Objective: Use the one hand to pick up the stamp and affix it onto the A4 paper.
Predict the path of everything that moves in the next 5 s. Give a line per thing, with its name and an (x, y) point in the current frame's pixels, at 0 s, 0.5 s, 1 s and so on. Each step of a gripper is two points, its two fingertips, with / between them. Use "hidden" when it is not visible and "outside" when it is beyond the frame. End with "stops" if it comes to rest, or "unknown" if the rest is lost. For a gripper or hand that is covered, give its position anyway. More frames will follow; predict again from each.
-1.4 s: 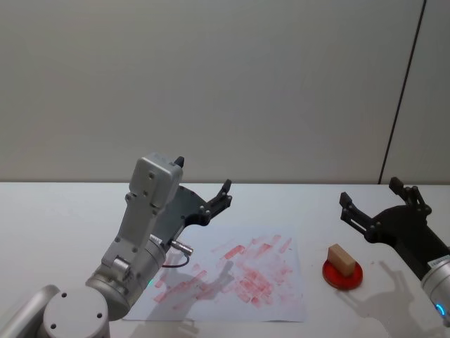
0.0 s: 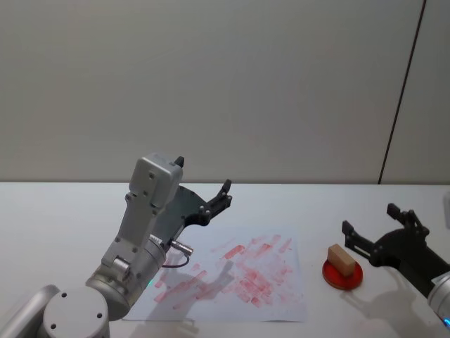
wooden stamp: (341, 260) (341, 260) (341, 260) (341, 260) (340, 258) (327, 250) (308, 257) (296, 275) (293, 290) (292, 293) (290, 286)
robot's right gripper: (347, 226)/(389, 209) (342, 252)/(381, 233) (333, 268)/(368, 248) (331, 266)/(353, 253) (335, 257)/(343, 253) (322, 249)/(330, 244) (302, 259)/(310, 253) (291, 278)/(298, 272) (289, 292)/(296, 285) (287, 297)/(294, 290) (286, 289)/(293, 282)

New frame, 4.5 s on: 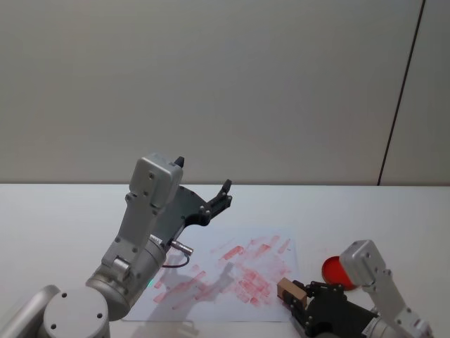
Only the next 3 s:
wooden stamp: (292, 293) (290, 286) (310, 250) (332, 244) (342, 253) (348, 259) (349, 261)
robot's right gripper: (287, 297)/(294, 290) (286, 289)/(293, 282) (305, 248)/(313, 242) (330, 245)/(338, 240) (342, 255)/(350, 250) (341, 262)/(353, 254) (333, 248)/(362, 232)

